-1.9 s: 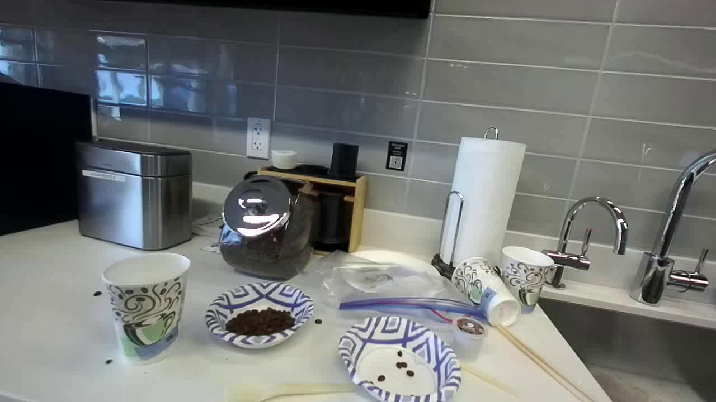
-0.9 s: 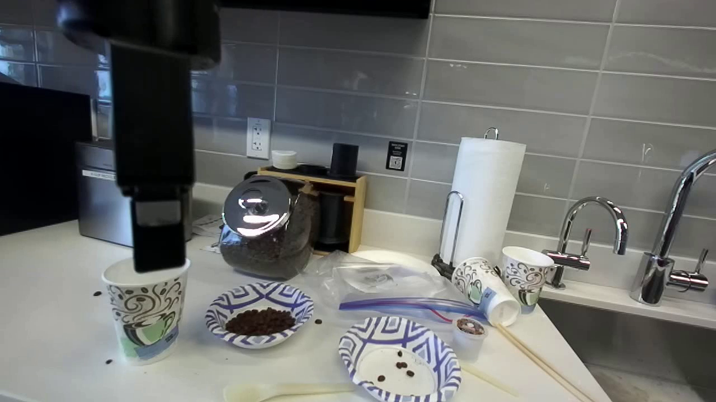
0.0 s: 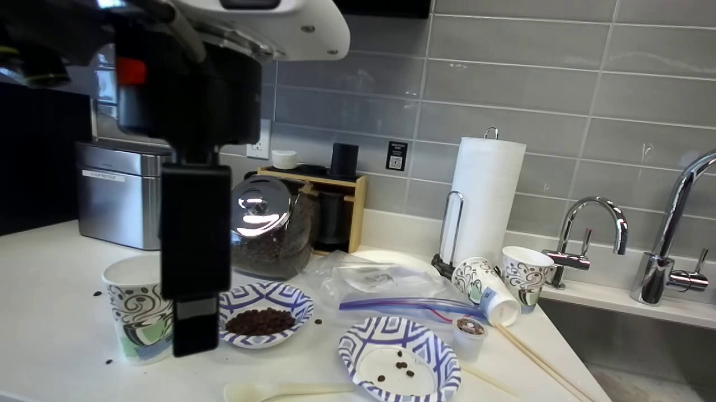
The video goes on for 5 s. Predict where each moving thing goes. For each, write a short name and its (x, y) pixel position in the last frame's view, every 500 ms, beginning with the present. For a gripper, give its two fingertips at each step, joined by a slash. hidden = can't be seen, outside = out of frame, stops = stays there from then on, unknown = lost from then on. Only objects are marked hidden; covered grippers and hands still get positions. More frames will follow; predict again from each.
gripper: (200, 349)/(196, 285) (265, 390)/(253, 317) (303, 399)/(284, 331) outside/(303, 345) outside/(305, 346) outside/(303, 349) outside/(303, 359) outside/(305, 361) outside/(310, 380) (318, 394)/(315, 385) outside/(312, 364)

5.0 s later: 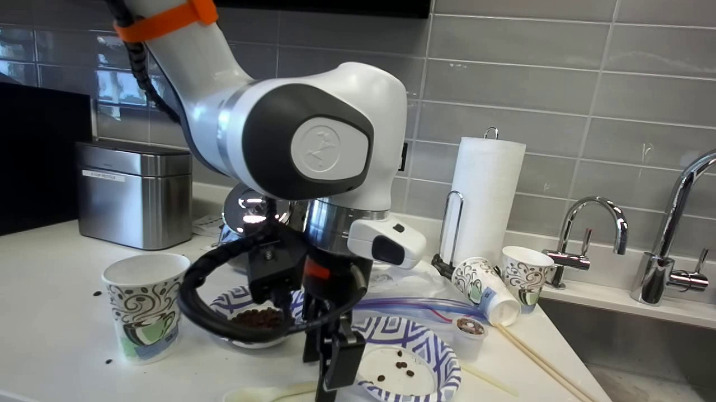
cream plastic spoon: (282, 393) (280, 391) (275, 391) (246, 395) (238, 370) (262, 319) (282, 285) (295, 276) (309, 267) (323, 262) (324, 268)
gripper: outside/(312, 364) (321, 396)/(313, 374) (317, 389)/(314, 382) outside/(283, 395) (257, 396)/(256, 387) (287, 331)/(285, 323) (330, 274)/(328, 269) (334, 266)/(332, 261) (346, 257)/(343, 252) (357, 251)/(354, 246) (352, 264)/(350, 259)

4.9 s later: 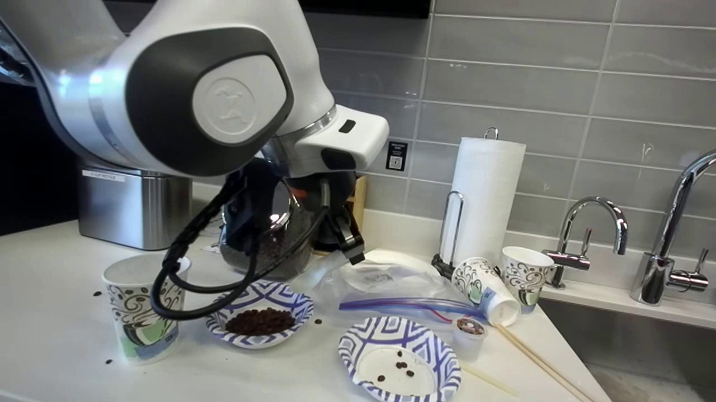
cream plastic spoon: (324, 267) (323, 273) (321, 279) (315, 283) (307, 285) (306, 287) (305, 289) (305, 290) (304, 291) (302, 292) (300, 295)
gripper: (357, 261)/(354, 256) (349, 269)/(346, 264) (350, 272)/(347, 267) (347, 277)/(346, 271) (334, 276)/(333, 271) (331, 280)/(330, 275) (330, 281)/(329, 277) (333, 282)/(331, 278) (330, 280)/(329, 276) (325, 284)/(324, 280) (324, 286)/(323, 282)

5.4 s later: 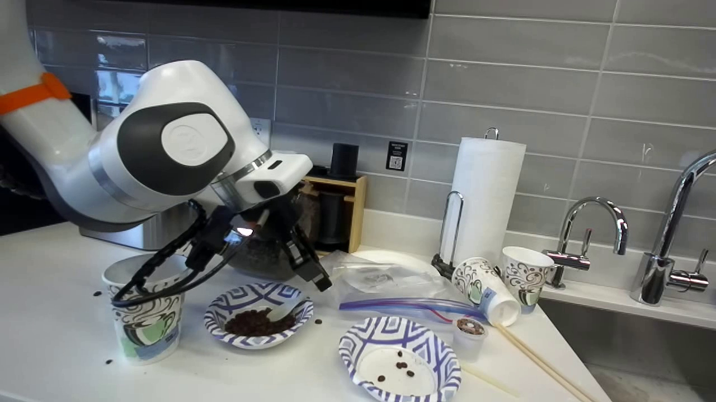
cream plastic spoon: (300, 297) (294, 301) (288, 304) (287, 305) (287, 306) (284, 307) (280, 308) (273, 308) (268, 307) (278, 309) (283, 307)
blue patterned paper bowl of coffee beans: (258, 316) (254, 318) (250, 319) (249, 321) (249, 322) (248, 323) (246, 322) (238, 318) (232, 315) (242, 317) (248, 319)
gripper: (324, 288)/(323, 284) (321, 294)/(320, 291) (313, 297)/(312, 293) (302, 301)/(301, 296) (305, 303)/(304, 299) (310, 301)/(310, 297) (303, 305)/(303, 301) (294, 306)/(293, 302) (291, 308)/(291, 303) (301, 308)/(301, 304) (309, 307)/(309, 302)

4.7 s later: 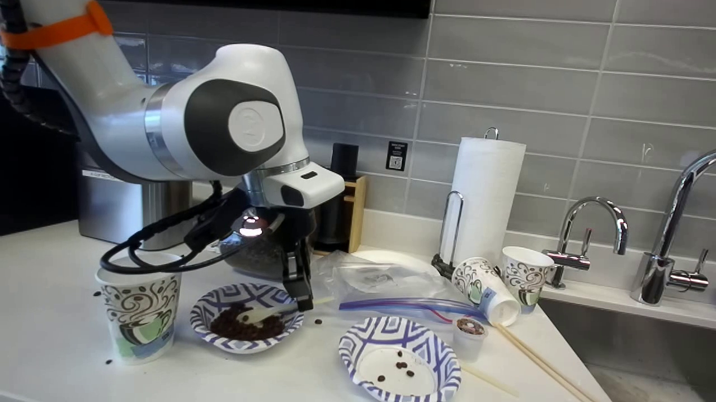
cream plastic spoon: (282, 308) (285, 305) (293, 291) (285, 257) (252, 236) (214, 218) (184, 209) (172, 213) (173, 219) (174, 217) (174, 213)
gripper: (306, 309)/(306, 304) (311, 306)/(311, 301) (321, 297)/(320, 292) (318, 257)/(317, 253) (281, 232)/(280, 227) (241, 213)/(239, 208) (223, 206)/(220, 200) (206, 212)/(203, 206) (207, 216)/(203, 209) (210, 216)/(206, 209) (206, 206)/(202, 199)

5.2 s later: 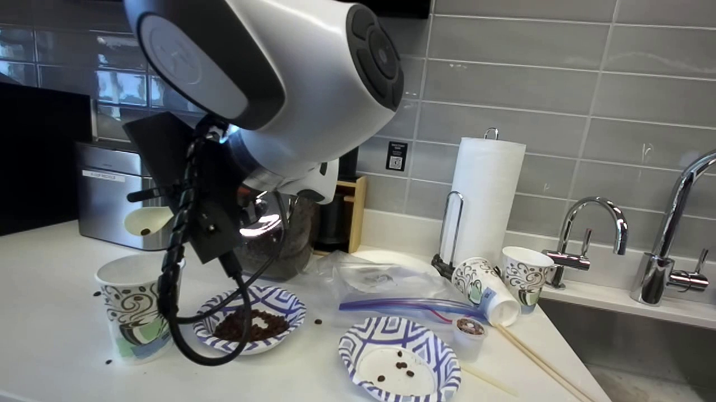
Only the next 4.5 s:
cream plastic spoon: (173, 211) (172, 207) (181, 205) (209, 198) (237, 217) (260, 262) (282, 313) (293, 346) (297, 361) (300, 369)
gripper: (205, 205)/(201, 198) (204, 199)/(200, 192) (205, 197)/(200, 190) (239, 200)/(236, 192) (272, 215)/(270, 208) (298, 275)/(293, 269) (318, 310)/(311, 304) (315, 329)/(308, 325) (322, 345)/(310, 339) (343, 340)/(299, 317)

